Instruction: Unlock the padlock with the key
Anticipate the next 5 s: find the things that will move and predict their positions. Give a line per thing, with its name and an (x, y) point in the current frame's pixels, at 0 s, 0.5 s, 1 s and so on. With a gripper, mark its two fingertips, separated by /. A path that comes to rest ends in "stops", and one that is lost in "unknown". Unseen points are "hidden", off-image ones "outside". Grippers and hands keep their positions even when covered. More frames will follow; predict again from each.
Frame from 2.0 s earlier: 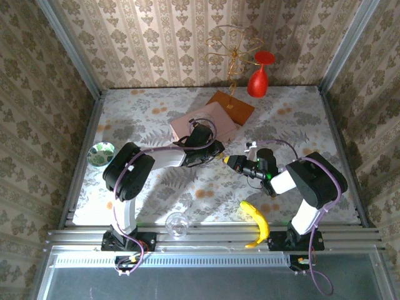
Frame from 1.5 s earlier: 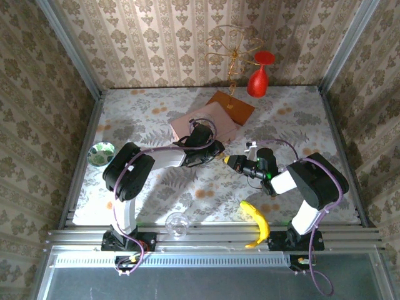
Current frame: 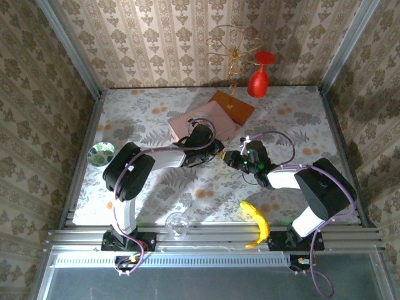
robot's right gripper: (224, 155)/(225, 155) (228, 150)/(235, 151) (225, 159)/(230, 159) (222, 159)/(225, 160) (222, 159)/(223, 159) (221, 156)/(221, 156) (220, 149)/(221, 152) (222, 149)/(226, 154) (226, 152)/(232, 152) (222, 162)/(228, 159) (220, 161)/(226, 157)

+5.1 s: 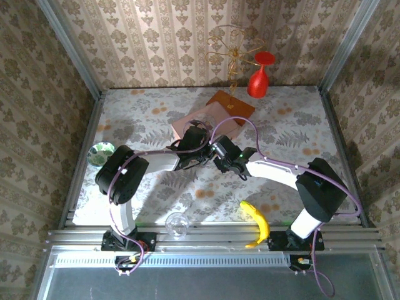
pink tin box: (206, 126) (206, 126) (204, 125) (201, 124) (200, 122) stops
brass padlock: hidden hidden (217, 151) (216, 150) (219, 147) (220, 144) (220, 142) (220, 136) (221, 139) stops
small metal key: hidden hidden (221, 156) (219, 155) (222, 152) (223, 149) stops
robot's left gripper: (219, 150)/(219, 149) (219, 150)/(220, 149) (218, 149)/(219, 149) (216, 148)/(216, 147) (216, 150)/(220, 145) (211, 160)/(223, 146) (193, 139)/(212, 132) (178, 122)/(200, 120) (175, 110)/(196, 112) (173, 111)/(193, 114) (173, 112)/(193, 115)
robot's right gripper: (220, 161)/(226, 157) (222, 159)/(224, 158) (222, 158)/(222, 158) (219, 156)/(219, 156) (222, 153)/(222, 153) (225, 149)/(225, 149) (225, 148)/(225, 148) (224, 142)/(225, 143) (229, 140)/(231, 146) (224, 128)/(228, 129) (220, 134)/(225, 135)

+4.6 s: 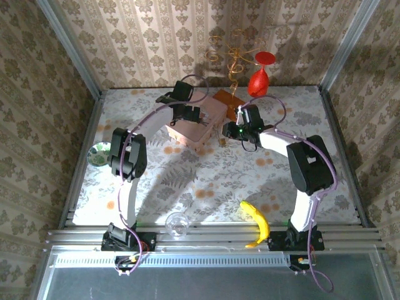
brass padlock: (221, 139) (221, 139) (221, 139) (219, 139) (217, 139) (216, 139) (215, 138) (214, 135) (215, 130) (230, 131) (244, 144)
small metal key: (224, 146) (224, 146) (223, 146) (221, 146) (217, 146) (215, 146) (214, 145) (212, 142) (212, 137) (227, 135) (241, 148)
robot's right gripper: (224, 130)/(228, 131) (220, 133)/(224, 134) (217, 132)/(220, 132) (216, 133)/(218, 133) (215, 132)/(215, 132) (215, 132)/(215, 132) (216, 131)/(216, 131) (217, 129)/(217, 129) (221, 124)/(221, 124) (235, 123)/(235, 123) (248, 134)/(248, 134)

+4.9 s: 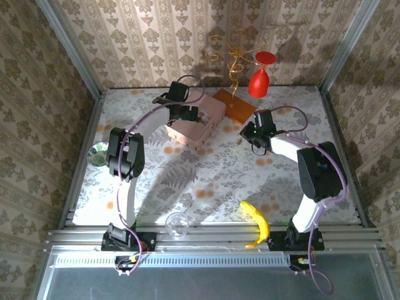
pink tin box: (196, 120) (196, 120) (196, 120) (197, 120) (197, 120) (197, 120) (197, 120) (196, 121) (194, 125) (196, 132) (200, 137)
brass padlock: (240, 140) (261, 159) stops
small metal key: (237, 144) (259, 164) (262, 165) (264, 165) (264, 165) (264, 165) (264, 165) (264, 165) (264, 165) (264, 165) hidden
robot's left gripper: (172, 112)/(192, 115) (170, 113)/(190, 116) (166, 118)/(186, 120) (162, 122)/(183, 122) (158, 136)/(178, 131) (164, 137)/(180, 129) (166, 137)/(180, 128) (163, 131)/(176, 122) (163, 125)/(173, 118) (173, 122)/(181, 117) (150, 129)/(167, 118)
robot's right gripper: (245, 133)/(245, 133) (266, 148)/(266, 148) (268, 153)/(268, 153) (256, 146)/(262, 147) (234, 123)/(245, 126) (217, 109)/(229, 111) (214, 99)/(227, 102) (216, 100)/(224, 101) (217, 110)/(221, 111) (224, 136)/(228, 137) (241, 132)/(259, 135)

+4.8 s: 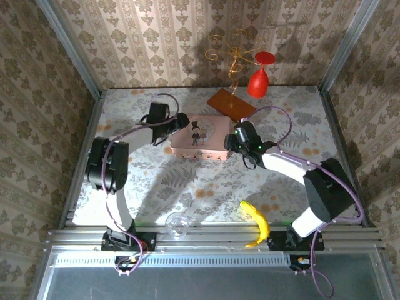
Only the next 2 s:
robot's left gripper: (171, 130)/(186, 121) (114, 133)/(136, 124) (112, 147)/(134, 144) (125, 145)/(146, 147) (122, 140)/(143, 141)
robot's right gripper: (229, 140)/(241, 142) (266, 136)/(290, 141) (275, 147)/(298, 149) (275, 142)/(297, 145) (270, 136)/(292, 138)

